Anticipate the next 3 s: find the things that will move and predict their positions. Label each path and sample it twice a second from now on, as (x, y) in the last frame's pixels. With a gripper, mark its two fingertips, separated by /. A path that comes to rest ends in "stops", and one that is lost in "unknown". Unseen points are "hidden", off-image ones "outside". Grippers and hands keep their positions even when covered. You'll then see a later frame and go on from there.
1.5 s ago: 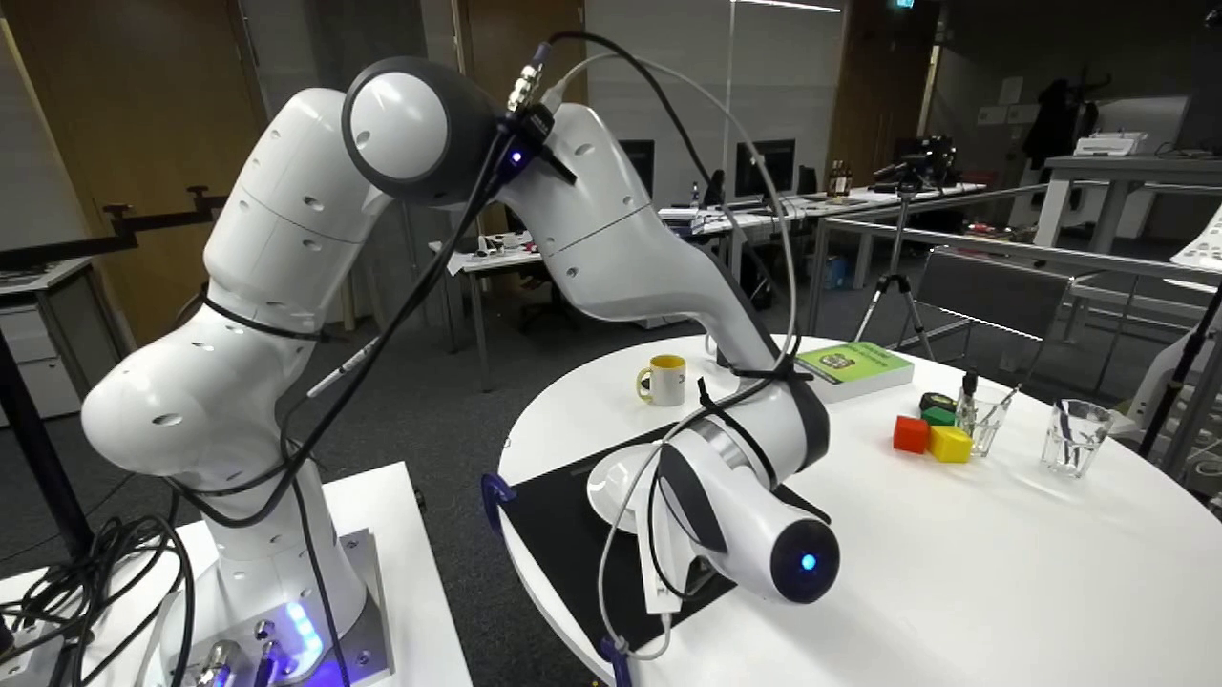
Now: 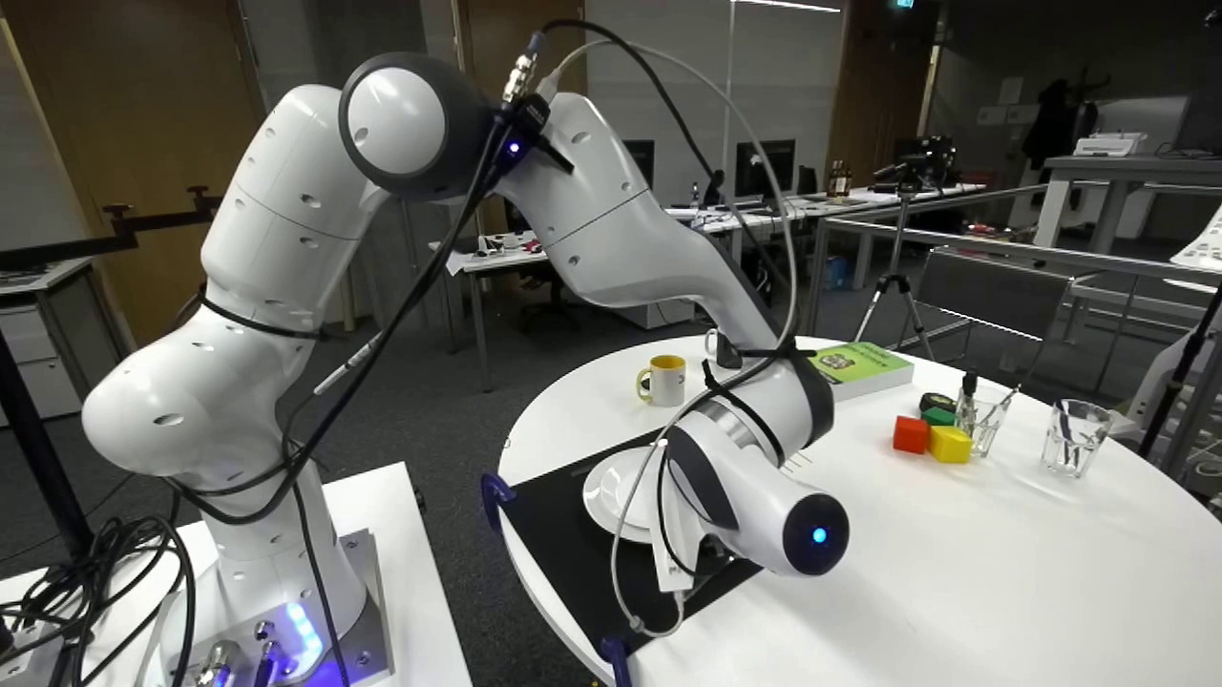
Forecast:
gripper: (687, 526)/(676, 469) (703, 500)/(688, 443) (712, 481)/(687, 424) (712, 447)/(673, 395) (689, 410)/(641, 365) (666, 402)/(612, 361) (656, 402)/(596, 365)

